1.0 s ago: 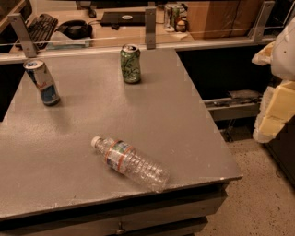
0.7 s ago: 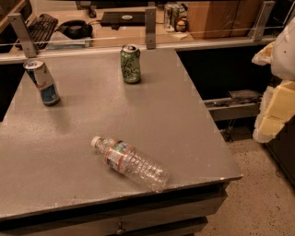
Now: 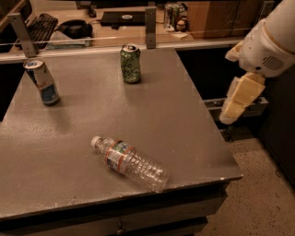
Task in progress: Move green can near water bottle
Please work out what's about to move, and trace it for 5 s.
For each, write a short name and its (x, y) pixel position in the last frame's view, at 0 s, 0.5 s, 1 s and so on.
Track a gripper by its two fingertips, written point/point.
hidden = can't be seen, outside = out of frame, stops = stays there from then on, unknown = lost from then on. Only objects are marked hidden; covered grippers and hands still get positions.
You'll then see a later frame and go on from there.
green soda can: (131, 64) (131, 64) (131, 64) (131, 64) (131, 64) (131, 64) (131, 64) (131, 60) (135, 55) (139, 60) (139, 68)
robot gripper: (226, 56)/(224, 121) (203, 49)/(192, 102) (190, 42)/(177, 91) (179, 42)/(163, 86) (165, 44)/(150, 82) (149, 47)/(137, 78) (132, 50)/(124, 74) (127, 51)/(122, 64) (130, 47)/(126, 60) (133, 50)/(131, 66) (133, 57)/(131, 74)

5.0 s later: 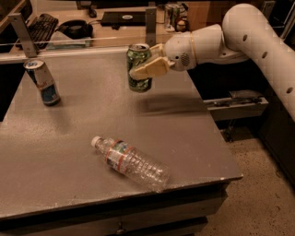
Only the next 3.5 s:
green soda can: (139, 68) (144, 88) (148, 108) (151, 123) (151, 127) (153, 129) (155, 130) (155, 130)
robot gripper: (133, 57)/(131, 74) (136, 76)/(137, 96) (140, 96)/(142, 117) (142, 111)/(146, 133) (142, 114)/(147, 137) (142, 110)/(152, 144) (152, 95)/(171, 146) (161, 85)/(184, 142)

